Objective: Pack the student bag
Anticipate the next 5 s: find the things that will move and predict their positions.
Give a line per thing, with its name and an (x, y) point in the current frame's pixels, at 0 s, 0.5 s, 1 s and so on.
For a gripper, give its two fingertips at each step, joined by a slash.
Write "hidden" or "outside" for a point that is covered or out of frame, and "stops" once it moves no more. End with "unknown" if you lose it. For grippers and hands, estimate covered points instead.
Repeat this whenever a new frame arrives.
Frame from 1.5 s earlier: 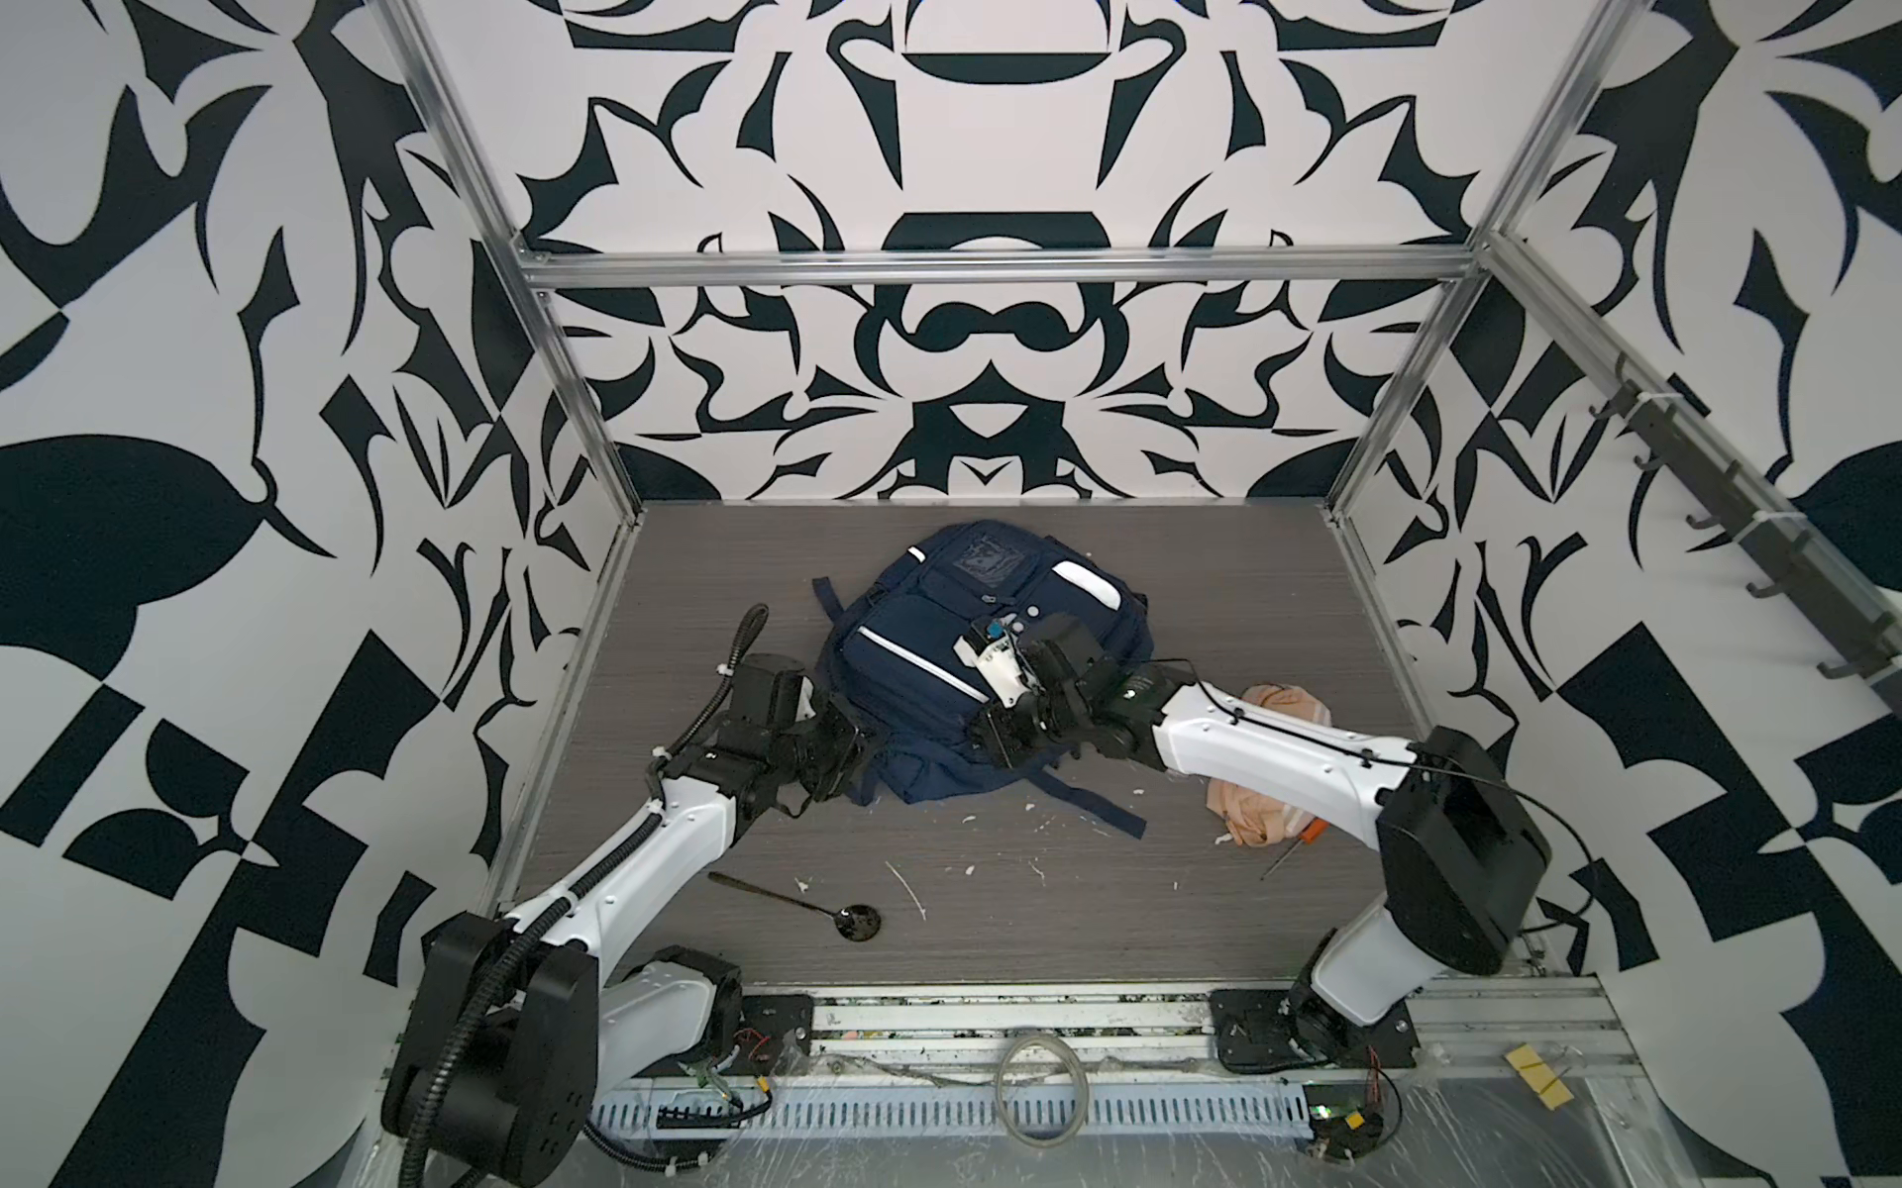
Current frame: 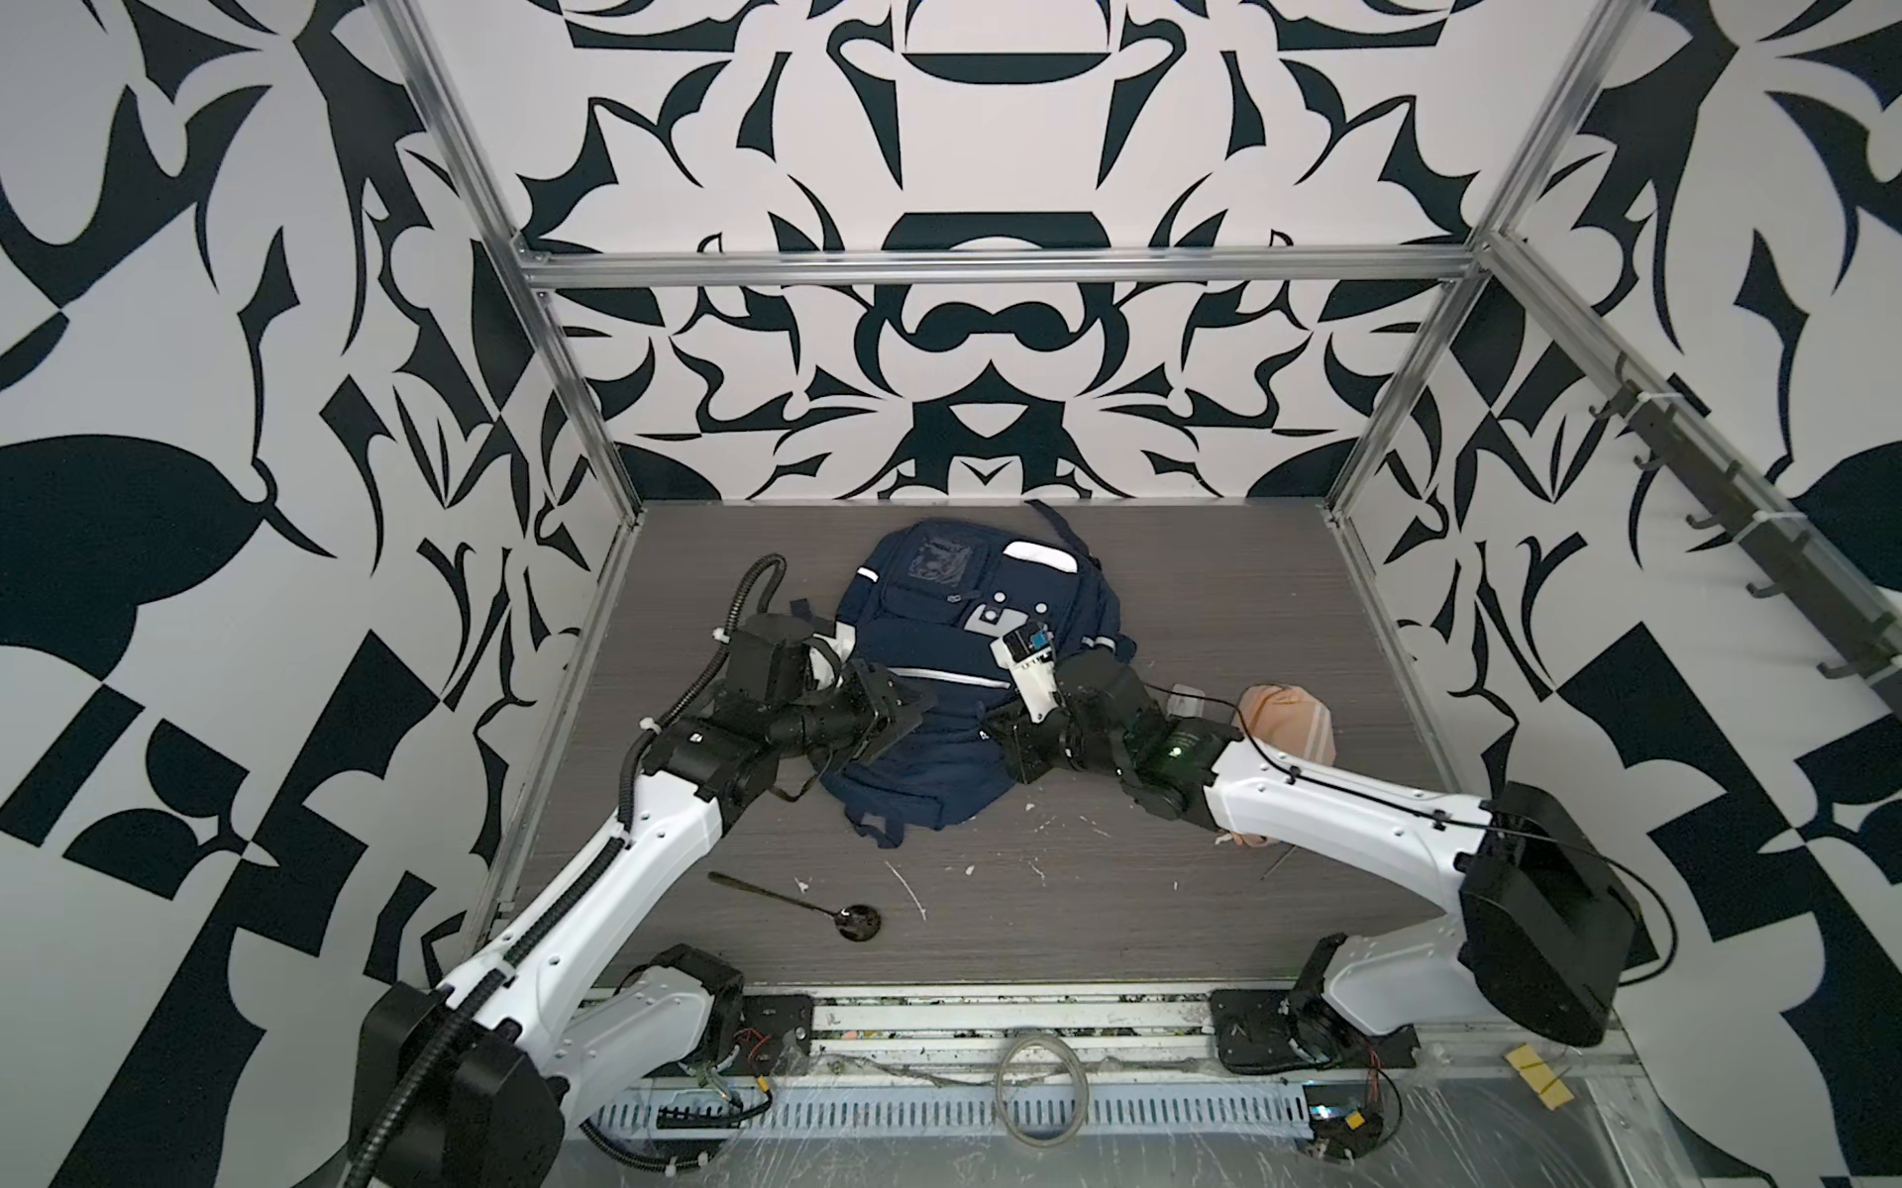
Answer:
left gripper: (918, 704)/(906, 728) (934, 727)/(921, 750) (950, 751)/(936, 772) (966, 769)/(951, 790) (978, 778)/(960, 799) (969, 769)/(951, 787) (973, 763)/(955, 781) (978, 769)/(960, 787) (981, 775)/(963, 793) (960, 775)/(945, 790) (948, 763)/(933, 781)
right gripper: (987, 728)/(996, 742) (1012, 719)/(1019, 734) (1038, 711)/(1042, 726) (1058, 704)/(1061, 719) (1052, 713)/(1055, 728) (1043, 722)/(1049, 737) (1039, 724)/(1045, 739) (1035, 725)/(1041, 740) (1034, 725)/(1040, 740) (1034, 728)/(1040, 742) (1019, 737)/(1025, 751)

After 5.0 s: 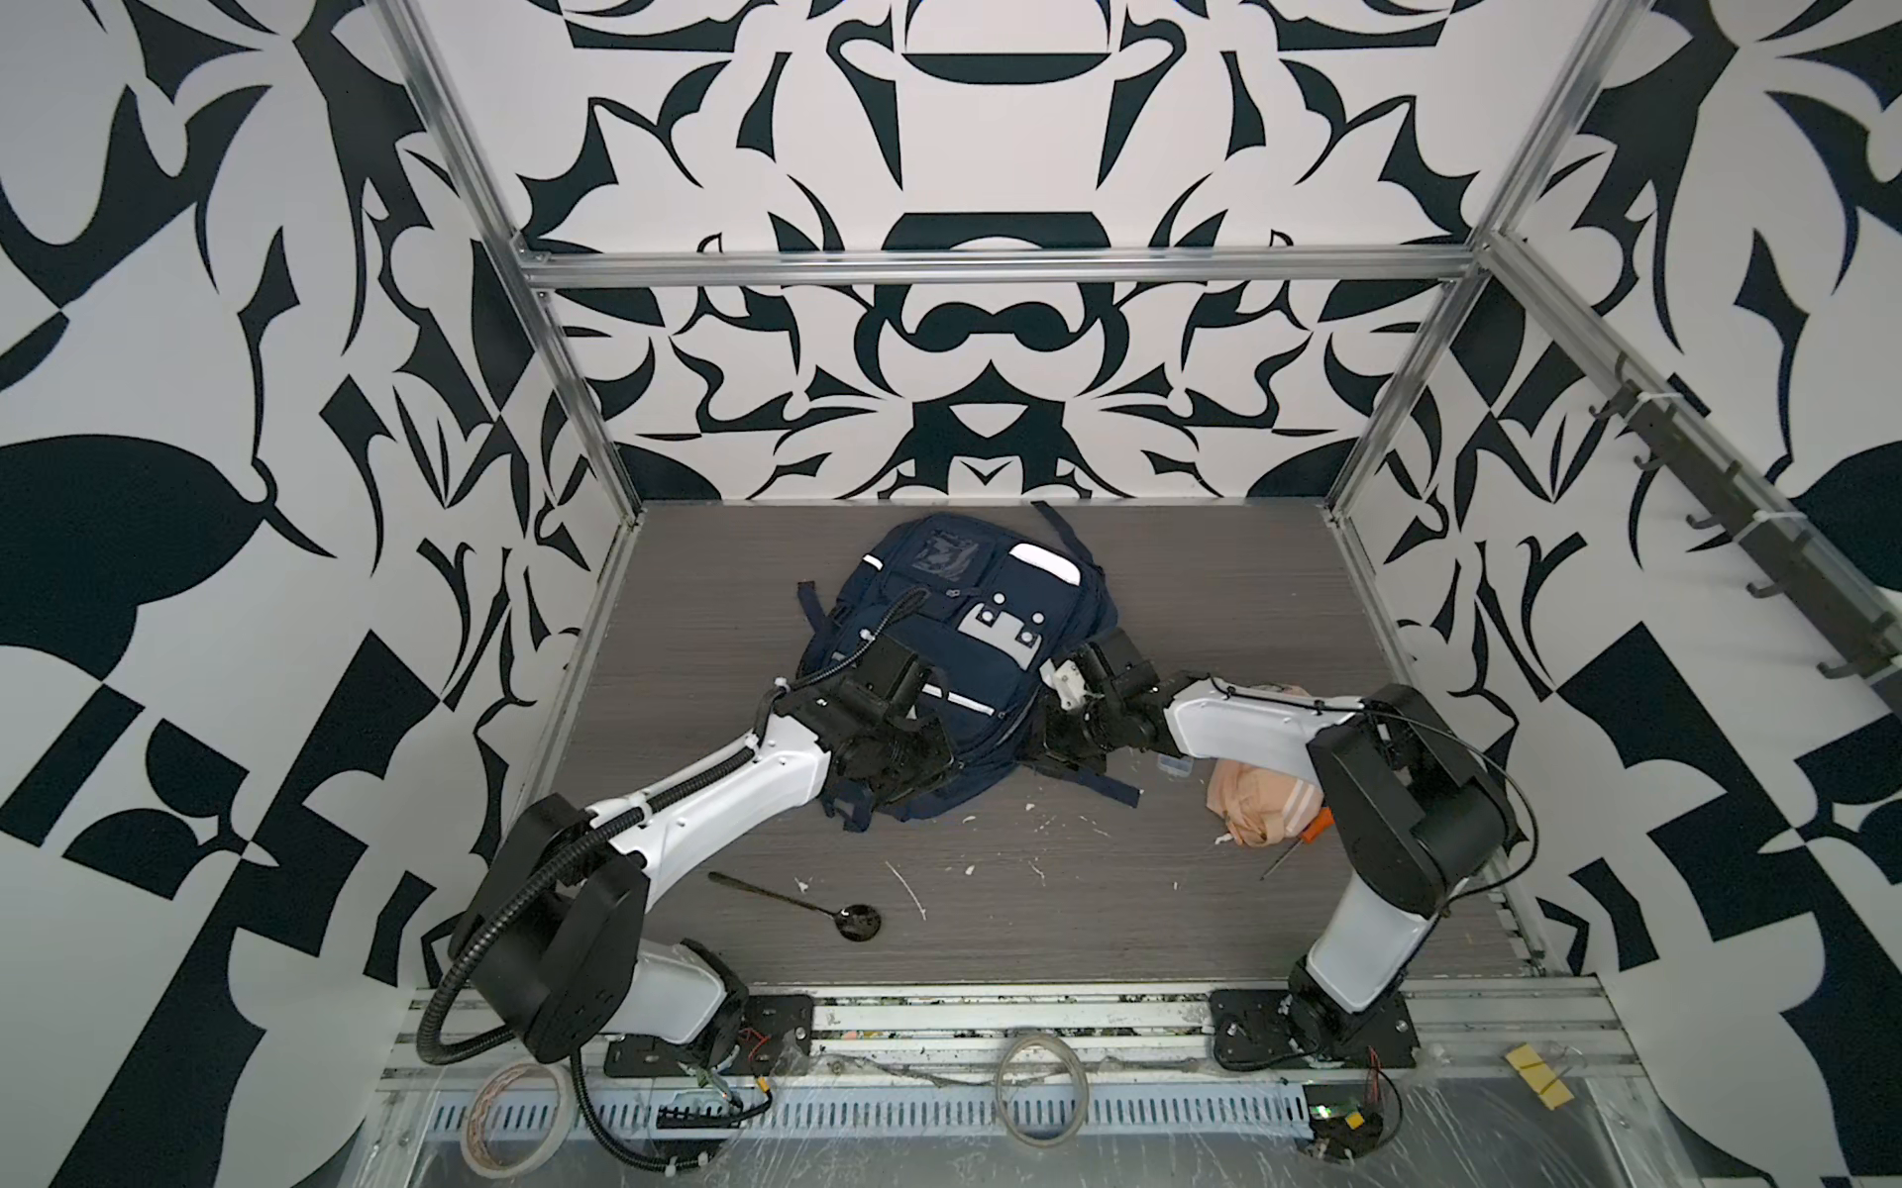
peach fabric pencil pouch: (1269, 763) (1269, 763) (1269, 763) (1269, 763) (1269, 763) (1269, 763) (1269, 763) (1269, 763) (1270, 755) (1272, 734) (1274, 712)
left gripper: (948, 763)/(933, 781) (911, 747)/(901, 764) (875, 731)/(869, 747) (852, 726)/(849, 742) (851, 737)/(848, 754) (850, 748)/(847, 766) (887, 735)/(882, 761) (981, 732)/(970, 762) (1038, 727)/(1023, 757) (1040, 717)/(1024, 741) (1042, 708)/(1025, 725)
right gripper: (1019, 737)/(1025, 751) (1047, 719)/(1053, 734) (1074, 702)/(1080, 717) (1090, 681)/(1096, 695) (1089, 652)/(1095, 667) (1088, 624)/(1094, 639) (1154, 621)/(1162, 650) (1244, 680)/(1266, 732) (1300, 711)/(1326, 768) (1303, 698)/(1320, 737) (1306, 685)/(1313, 705)

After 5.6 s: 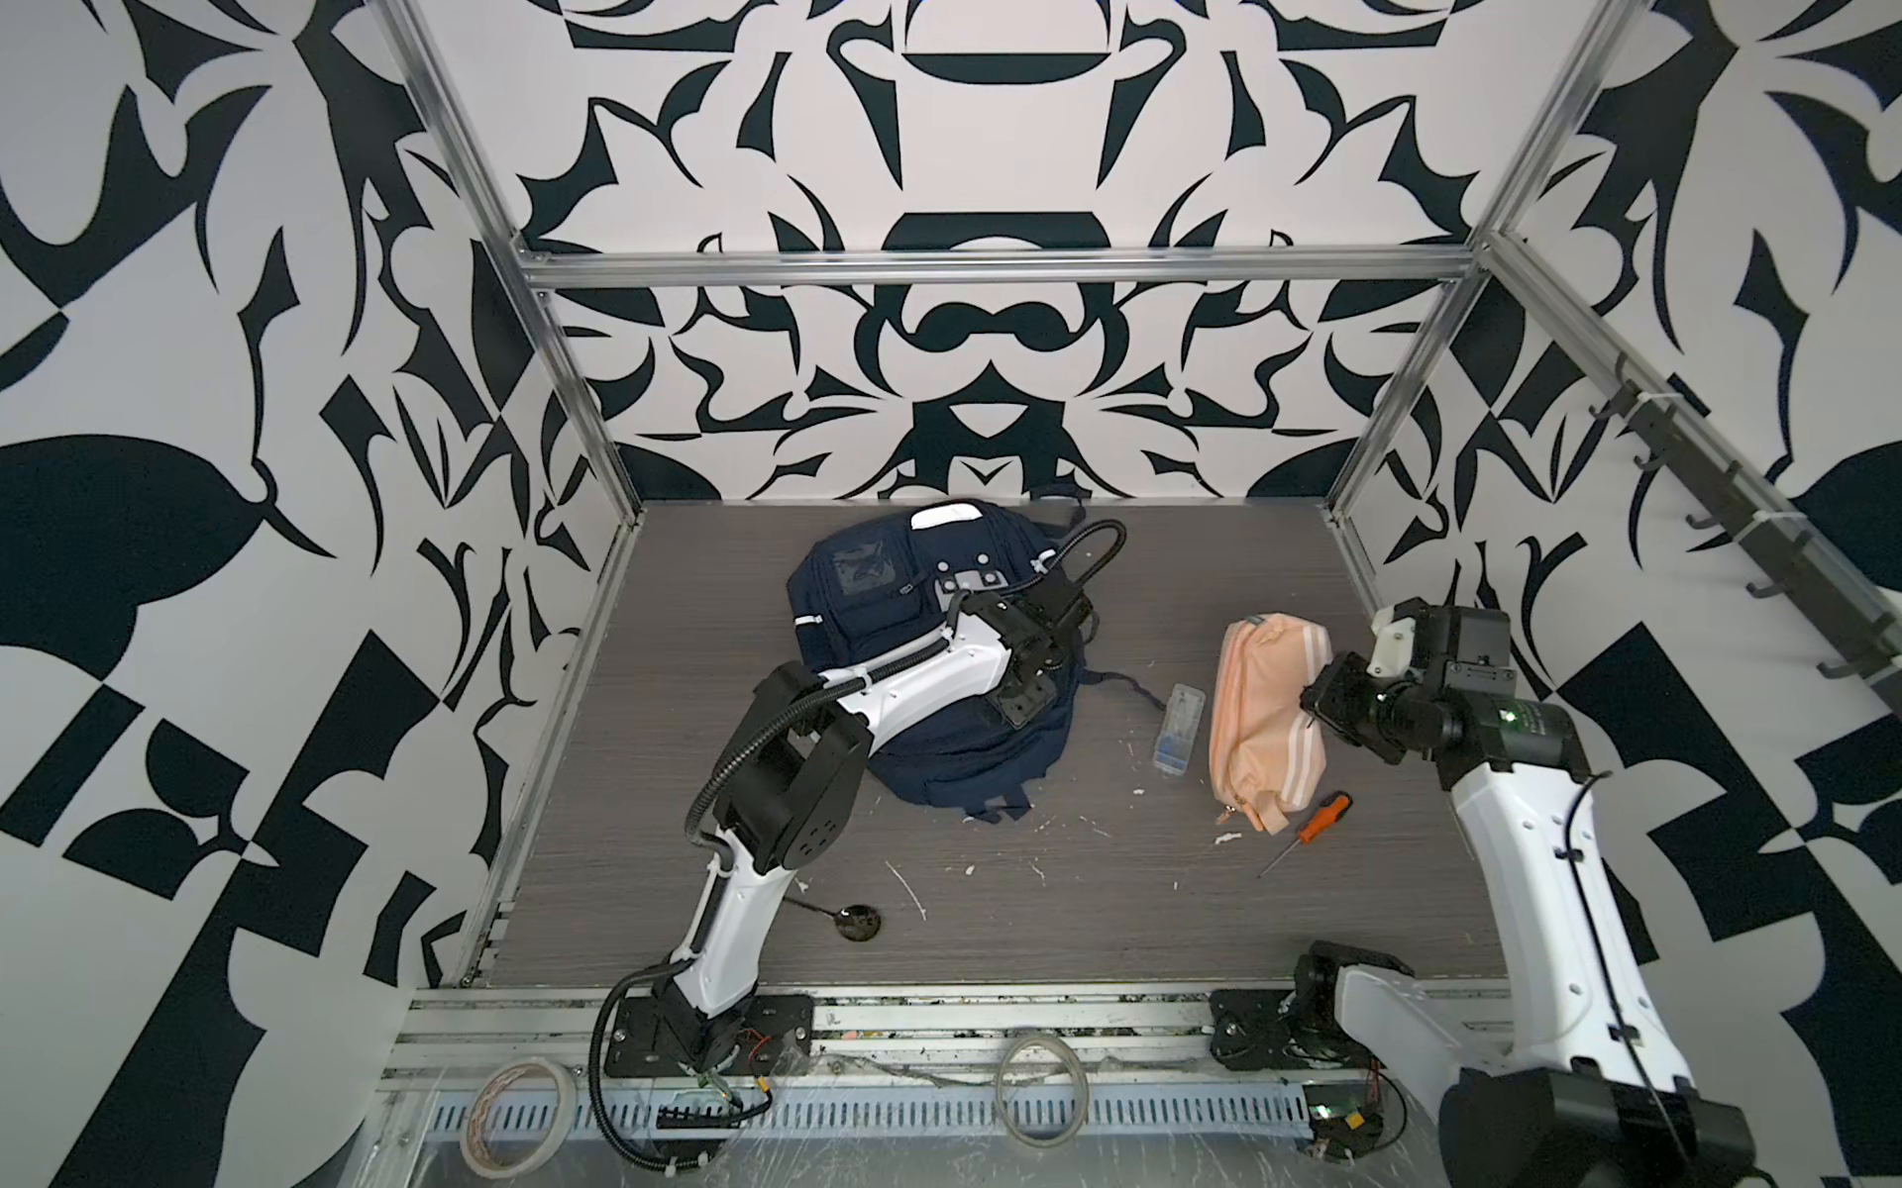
navy blue backpack: (939, 653) (930, 642) (963, 689) (967, 724) (976, 729) (968, 721) (966, 721) (964, 716) (962, 709) stops
peach fabric pencil pouch: (1269, 719) (1272, 725) (1194, 716) (1085, 692) hidden hidden hidden hidden hidden hidden hidden
left gripper: (1037, 704)/(1019, 719) (1040, 698)/(1022, 713) (1023, 612)/(1009, 624) (1006, 607)/(994, 619) (1016, 610)/(1004, 622) (1014, 604)/(1002, 616) (1006, 600)/(994, 612) (991, 640)/(980, 657) (975, 687)/(965, 710) (959, 733)/(950, 762) (951, 769)/(934, 796)
right gripper: (1302, 692)/(1305, 704) (1305, 698)/(1308, 710) (1230, 685)/(1233, 697) (1106, 659)/(1111, 674) (1053, 651)/(1062, 672) (1036, 618)/(1042, 641) (1054, 624)/(1062, 648) (1053, 665)/(1063, 688) (1047, 710)/(1059, 732) (1041, 754)/(1056, 775) (1036, 768)/(1051, 787)

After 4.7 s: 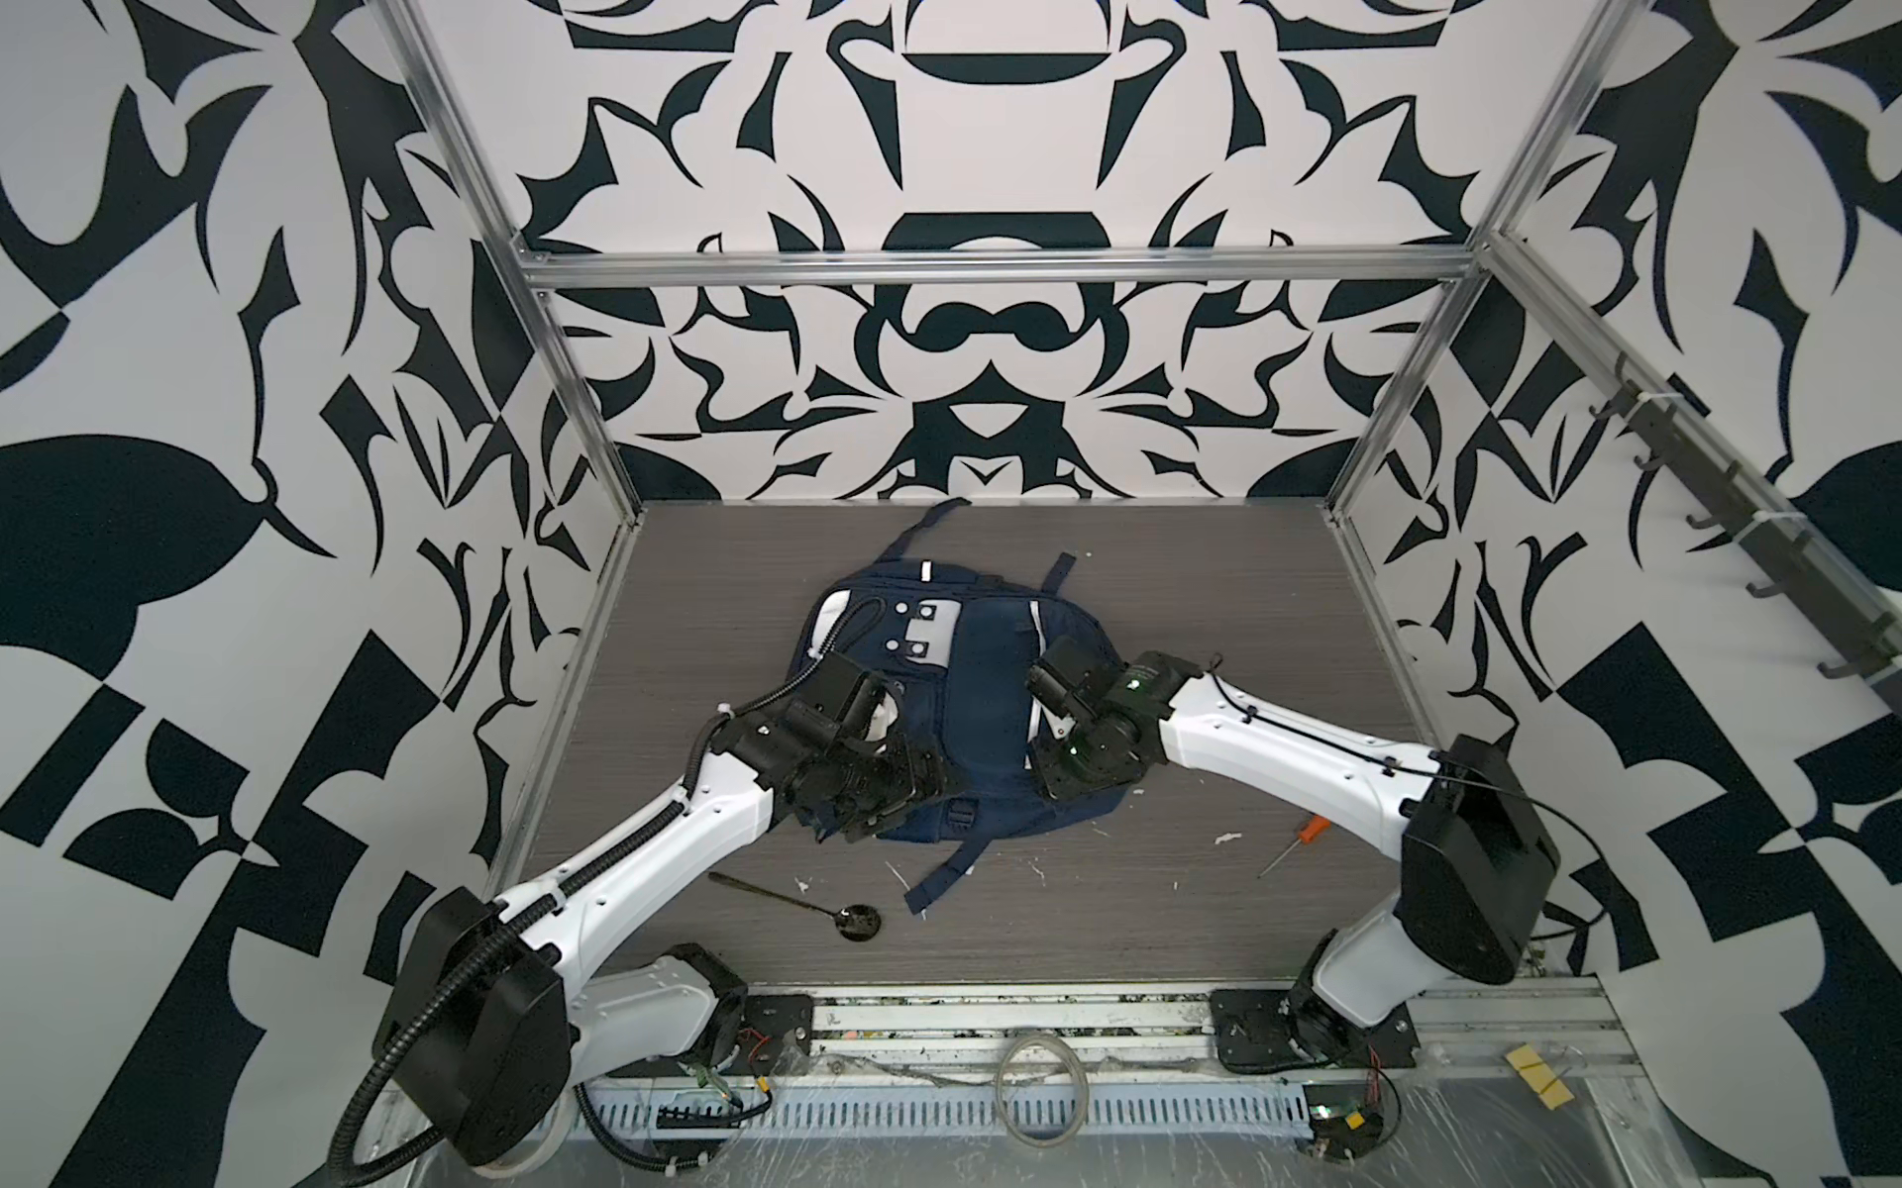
navy blue backpack: (960, 701) (960, 701) (960, 701) (963, 703) (966, 704) (969, 703) (990, 700) (1004, 694) (1001, 689) (992, 689) (965, 689)
left gripper: (954, 772)/(939, 799) (948, 766)/(930, 793) (936, 769)/(921, 793) (933, 772)/(918, 795) (930, 775)/(915, 796) (929, 775)/(914, 796) (917, 773)/(904, 794) (904, 767)/(894, 788) (896, 759)/(887, 780) (888, 722)/(878, 743) (869, 695)/(858, 715)
right gripper: (1031, 763)/(1046, 784) (1040, 772)/(1055, 790) (1043, 799)/(1055, 814) (1049, 805)/(1058, 820) (1053, 812)/(1059, 827) (1053, 814)/(1059, 829) (1081, 818)/(1087, 832) (1097, 814)/(1104, 828) (1102, 799)/(1111, 813) (1094, 795)/(1105, 809) (1021, 783)/(1033, 798)

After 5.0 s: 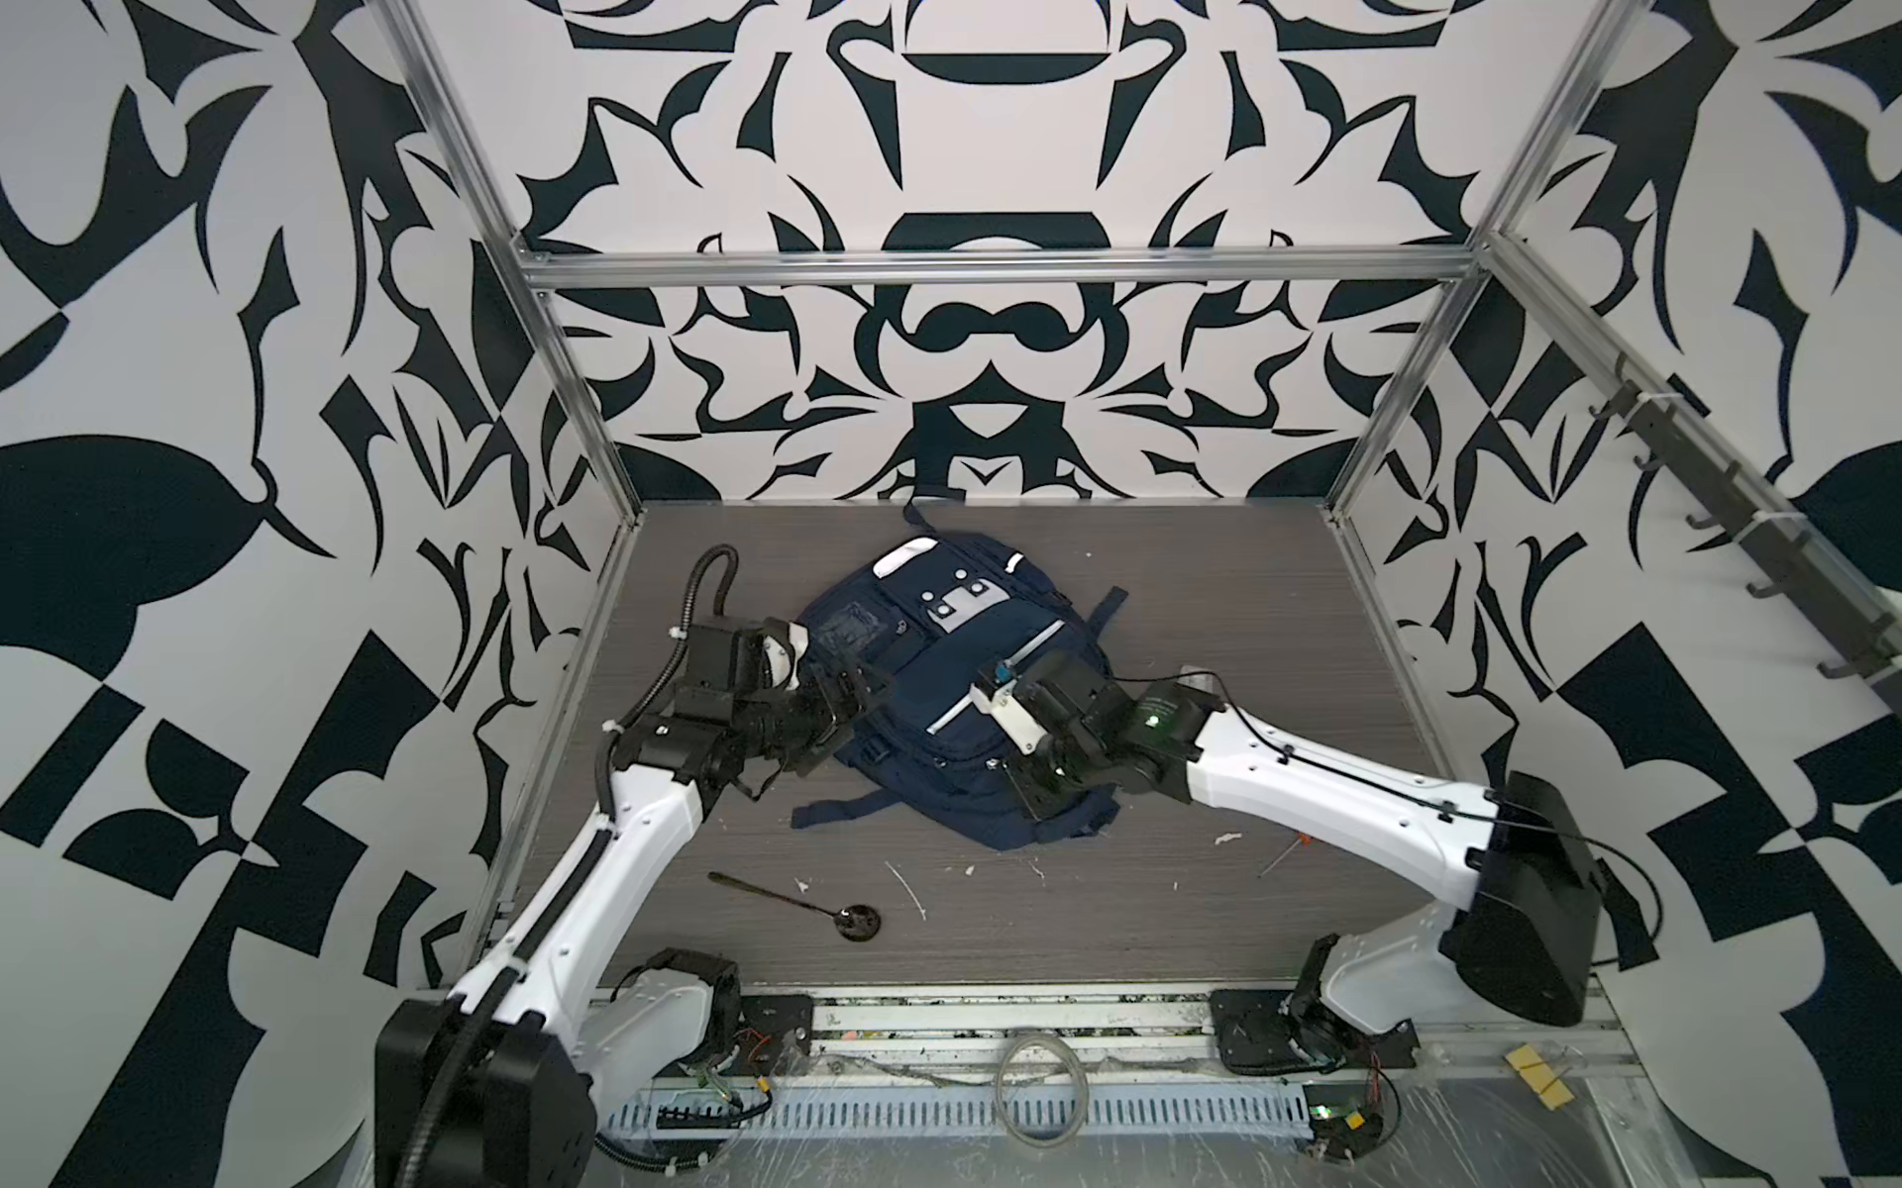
left gripper: (868, 695)/(856, 716) (877, 757)/(868, 775) (866, 744)/(857, 762) (857, 730)/(850, 747) (854, 713)/(850, 728) (877, 724)/(872, 739) stops
right gripper: (1013, 781)/(1025, 796) (939, 778)/(951, 793) (1002, 752)/(1012, 767) (1051, 724)/(1060, 739) (1076, 692)/(1088, 707) (1074, 656)/(1086, 669) (1061, 629)/(1073, 641) (1094, 612)/(1114, 636) (1072, 638)/(1084, 657) (1057, 675)/(1066, 691) (1036, 693)/(1045, 708)

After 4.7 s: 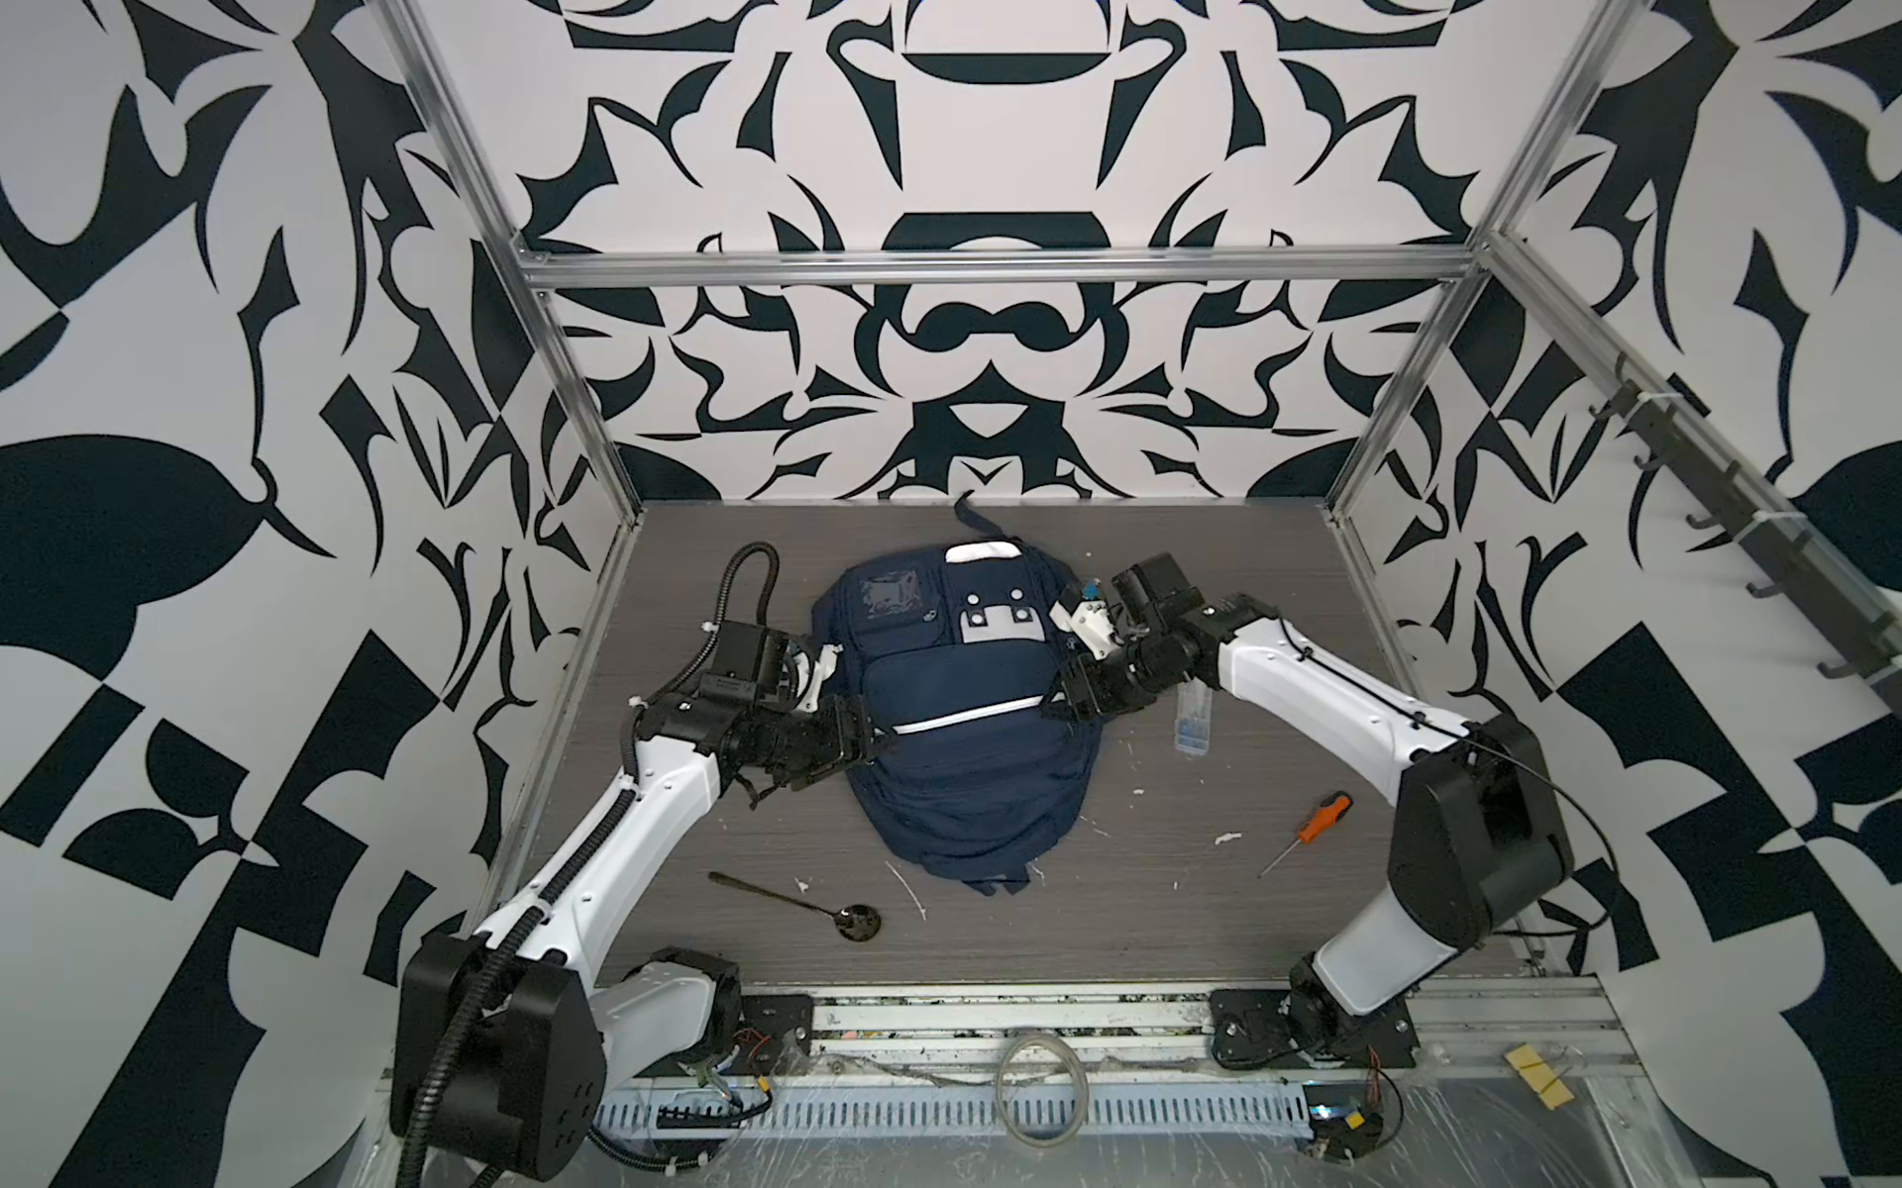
navy blue backpack: (966, 707) (953, 707) (941, 707) (933, 707) (933, 707) (941, 695) (954, 668) (942, 653) stops
left gripper: (877, 725)/(874, 745) (884, 733)/(878, 751) (890, 741)/(883, 757) (903, 756)/(894, 773) (925, 782)/(913, 804) (927, 783)/(915, 804) (907, 768)/(896, 783) (871, 740)/(862, 754) stops
right gripper: (1052, 692)/(1061, 707) (1026, 693)/(1035, 708) (999, 694)/(1008, 709) (988, 705)/(997, 720) (1000, 730)/(1009, 744) (1000, 736)/(1008, 750) (992, 725)/(1001, 740) (1005, 709)/(1014, 723) (1025, 678)/(1036, 690) (1045, 664)/(1057, 676) (1035, 669)/(1047, 679)

